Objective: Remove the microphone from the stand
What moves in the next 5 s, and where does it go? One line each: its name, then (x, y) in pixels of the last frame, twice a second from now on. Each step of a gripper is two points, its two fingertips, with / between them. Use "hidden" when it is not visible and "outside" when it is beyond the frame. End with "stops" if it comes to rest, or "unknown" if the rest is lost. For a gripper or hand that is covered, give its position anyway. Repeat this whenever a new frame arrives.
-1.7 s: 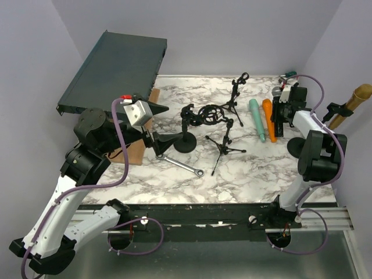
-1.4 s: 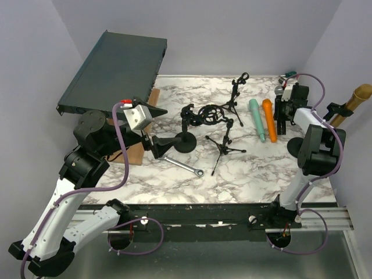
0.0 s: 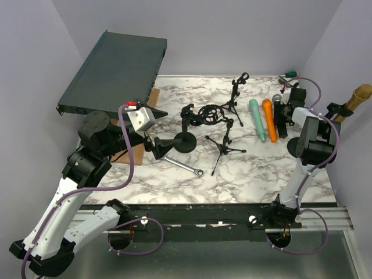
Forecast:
black tripod stand with shock mount: (221, 133) (221, 133) (221, 133) (221, 132) (220, 132) (220, 131) (222, 122) (223, 115) (224, 114) (224, 116) (223, 118)
robot's left gripper: (169, 114)/(181, 139) (168, 114)/(180, 140) (169, 117)/(181, 142) (169, 117)/(181, 141) (169, 123)/(181, 144) (173, 126)/(185, 146) (193, 120)/(201, 141) (218, 118)/(222, 139) (228, 124)/(229, 135) (229, 131)/(230, 138) (230, 136)/(230, 140)
robot's right gripper: (275, 121)/(285, 120) (273, 121)/(287, 121) (278, 103)/(293, 102) (253, 125)/(262, 116) (226, 137)/(229, 125) (218, 128)/(219, 124) (222, 101)/(223, 96) (223, 102)/(222, 98) (223, 105)/(222, 101) stops

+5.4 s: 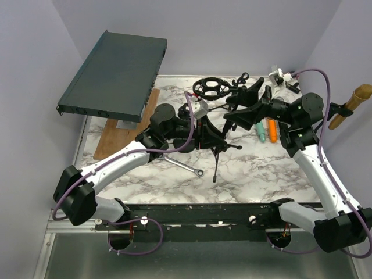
black tripod stand with shock mount: (223, 119) (224, 114) (218, 119) (185, 149) (184, 148) (184, 144) (184, 142) (186, 132) (191, 119) (195, 105) (198, 100)
robot's left gripper: (227, 138)/(227, 141) (222, 130)/(223, 133) (220, 127)/(221, 128) (221, 127)/(221, 127) (209, 115)/(215, 134) (180, 102)/(192, 127) (165, 100)/(180, 123) (150, 94)/(167, 115) (140, 94)/(156, 115) (179, 106)/(185, 128) (201, 110)/(205, 128)
robot's right gripper: (225, 114)/(227, 98) (225, 120)/(230, 104) (225, 120)/(231, 106) (227, 114)/(229, 110) (220, 142)/(223, 125) (195, 148)/(196, 130) (185, 135)/(185, 130) (190, 125)/(190, 120) (202, 96)/(204, 91) (200, 90)/(201, 85) (205, 85)/(205, 81)

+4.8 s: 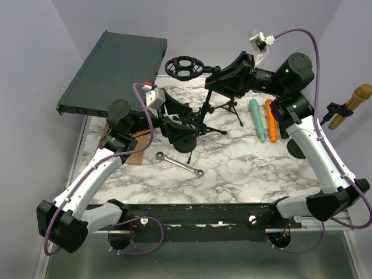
robot's left gripper: (192, 109)/(197, 129) (211, 114)/(213, 125) (212, 119)/(213, 121) (207, 112)/(208, 115) (207, 112)/(209, 114) (207, 114)/(208, 116) stops
robot's right gripper: (205, 84)/(205, 80) (204, 88)/(204, 84) (208, 90)/(209, 81) (206, 111)/(211, 100) (206, 110)/(210, 101) (208, 108)/(208, 106) (208, 107)/(210, 102) (212, 113)/(218, 95) (209, 113)/(210, 104) (209, 111)/(209, 107) (208, 108)/(210, 102)

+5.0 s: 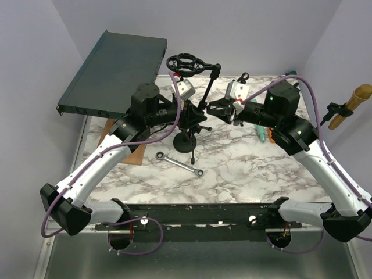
black tripod stand with shock mount: (196, 97) (202, 95) (205, 110) (205, 116) (205, 114) (205, 116) (204, 118) (205, 117) (213, 103) (220, 74) (203, 65)
robot's left gripper: (206, 115)/(207, 117) (210, 114)/(211, 116) (209, 116)/(211, 118) (209, 116)/(210, 119) (208, 116)/(210, 119) (210, 118)/(211, 120) (213, 124)/(214, 127) (212, 123)/(213, 126) (211, 112)/(218, 128) (199, 104)/(209, 129) (189, 108)/(200, 132)
robot's right gripper: (208, 108)/(210, 102) (211, 114)/(221, 93) (212, 110)/(220, 95) (214, 107)/(221, 91) (216, 118)/(219, 103) (210, 122)/(213, 107) (207, 116)/(209, 106) (207, 114)/(208, 111) (215, 100)/(218, 97) (218, 73)/(222, 70) (199, 57)/(203, 54)

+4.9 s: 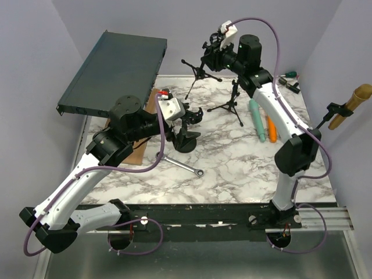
black tripod stand with shock mount: (205, 62) (194, 79) (192, 85) stops
robot's left gripper: (190, 107)/(200, 133) (186, 106)/(197, 131) (185, 108)/(196, 132) (183, 110)/(194, 134) (179, 111)/(191, 135) (179, 110)/(191, 134) (181, 115)/(192, 137) (184, 116)/(194, 139) (186, 120)/(195, 142) stops
robot's right gripper: (201, 58)/(205, 55) (188, 72)/(191, 70) (188, 86)/(191, 84) (185, 94)/(196, 87) (196, 80)/(210, 71) (245, 89)/(267, 80) (285, 124)/(309, 124) (292, 134)/(314, 137) (301, 131)/(322, 137) (313, 126)/(333, 134) (312, 121)/(328, 126)

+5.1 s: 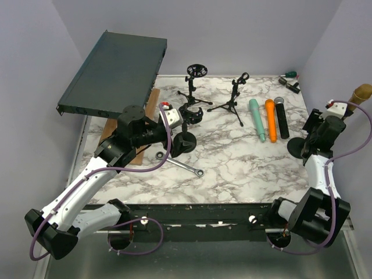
gold microphone: (352, 105) (345, 101) (346, 83) (296, 78) (237, 107) (230, 113) (229, 115) (229, 116) (230, 114) stops
black round-base stand with clip: (314, 133) (311, 132) (312, 119) (272, 123) (232, 149) (228, 152) (228, 153) (228, 153) (229, 151) stops
robot's left gripper: (186, 122)/(195, 144) (186, 122)/(195, 144) (187, 121)/(196, 143) (190, 107)/(200, 130) (200, 90)/(210, 114) (216, 94)/(224, 116) (230, 103)/(233, 124) (236, 110)/(236, 119) (234, 105)/(236, 114) stops
robot's right gripper: (313, 119)/(327, 124) (315, 117)/(318, 118) (314, 104)/(318, 105) (270, 109)/(273, 107) (223, 140)/(224, 138) (220, 147)/(220, 144) (221, 149)/(221, 145) (221, 148)/(221, 145) (227, 144)/(234, 131) (234, 132)/(247, 117) (235, 129)/(240, 124)

